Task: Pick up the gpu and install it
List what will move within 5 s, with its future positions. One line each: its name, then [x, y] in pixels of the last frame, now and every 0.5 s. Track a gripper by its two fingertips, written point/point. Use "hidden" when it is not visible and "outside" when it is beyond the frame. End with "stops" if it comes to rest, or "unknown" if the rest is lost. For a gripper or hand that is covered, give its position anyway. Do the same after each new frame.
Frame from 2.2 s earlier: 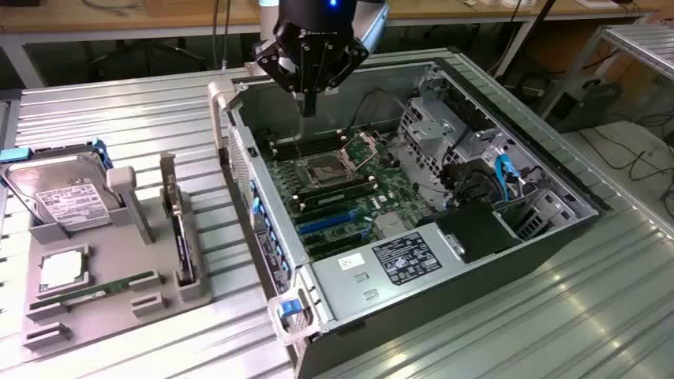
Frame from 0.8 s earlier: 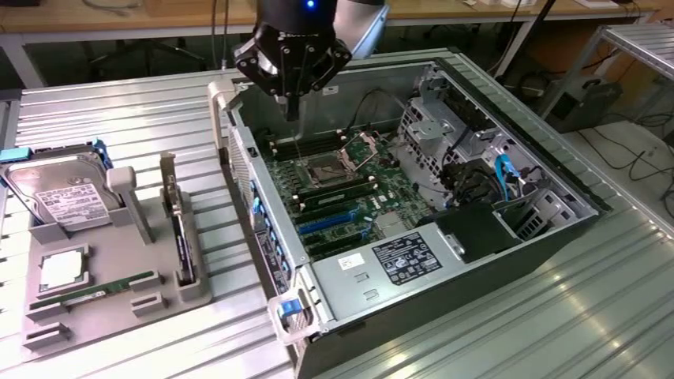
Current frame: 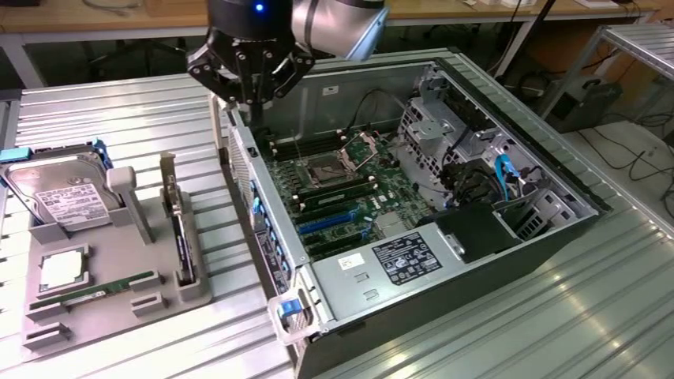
gripper: [255, 126]/[254, 126] [235, 132]/[234, 132] [216, 139]/[215, 139] [197, 149]/[196, 150] [183, 160]/[182, 160] [165, 173]/[165, 173] [165, 173]/[165, 173] [165, 173]/[165, 173] [165, 173]/[165, 173] [169, 173]/[162, 174] [179, 179]/[155, 183]

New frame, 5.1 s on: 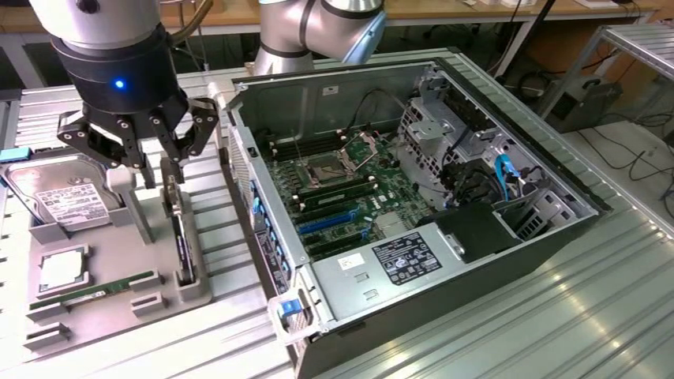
gripper: [180, 180]/[155, 184] [182, 188]/[158, 192] [184, 196]/[161, 200] [186, 202]/[163, 206] [187, 207]/[164, 212] [189, 212]/[166, 217] [190, 217]/[168, 222] [192, 222]/[170, 226] [192, 225]/[171, 229] [190, 226]/[170, 231] [186, 234]/[173, 236]

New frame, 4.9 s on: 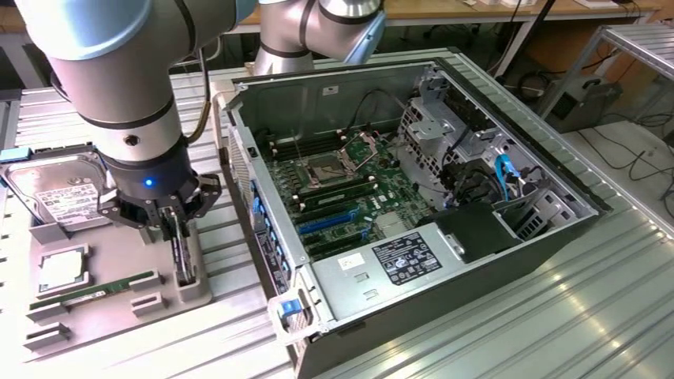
graphics card: [180, 230] [179, 228] [178, 227] [174, 219] [170, 211] [165, 202] [161, 194] [161, 182] [166, 169] [190, 154] [218, 139]
gripper: [186, 234]/[172, 236] [185, 233]/[172, 236] [183, 227]/[170, 231] [181, 219]/[167, 222] [176, 206]/[162, 210] [173, 195]/[158, 199] [169, 185]/[153, 188] [168, 173]/[151, 177] [176, 161]/[158, 165] [196, 144]/[177, 148] [221, 129]/[202, 132]

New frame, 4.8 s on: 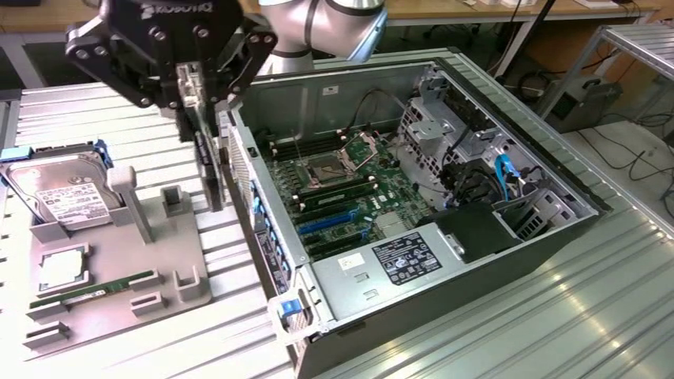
graphics card: [204, 144] [237, 134] [269, 130] [294, 128] [322, 125] [341, 123] [356, 122] [368, 122] [374, 127] [380, 131] [384, 135]
gripper: [211, 134]/[191, 138] [242, 122]/[224, 126] [272, 116]/[255, 120] [297, 112]/[281, 115] [324, 109]/[308, 112] [351, 109]/[336, 112] [367, 109]/[353, 112] [379, 113]/[367, 115] [382, 119]/[370, 121] [389, 123]/[377, 125] [393, 127]/[381, 129]

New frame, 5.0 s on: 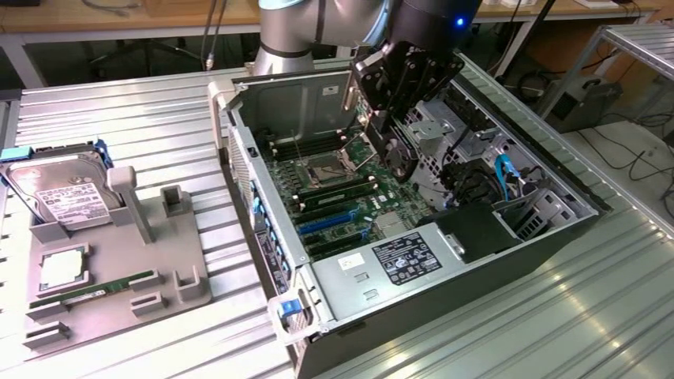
graphics card: [384, 135] [384, 135] [384, 135] [384, 135] [382, 133] [380, 132] [378, 131] [376, 130] [373, 130] [371, 132] [369, 133]

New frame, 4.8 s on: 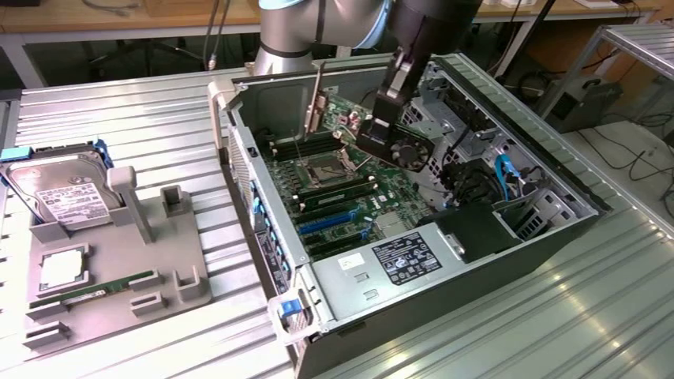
graphics card: [370, 133] [367, 135] [365, 137] [363, 139] [361, 141] [359, 143] [356, 146] [353, 150] [351, 153] [345, 159] [342, 166]
gripper: [383, 129]/[379, 137] [381, 130]/[380, 138] [380, 131]/[380, 140] [379, 132]/[380, 141] [378, 134]/[381, 143] [377, 135]/[381, 145] [376, 137]/[382, 147] [372, 141]/[378, 151] [366, 147]/[372, 156] [361, 153]/[367, 162] [358, 158]/[364, 168]

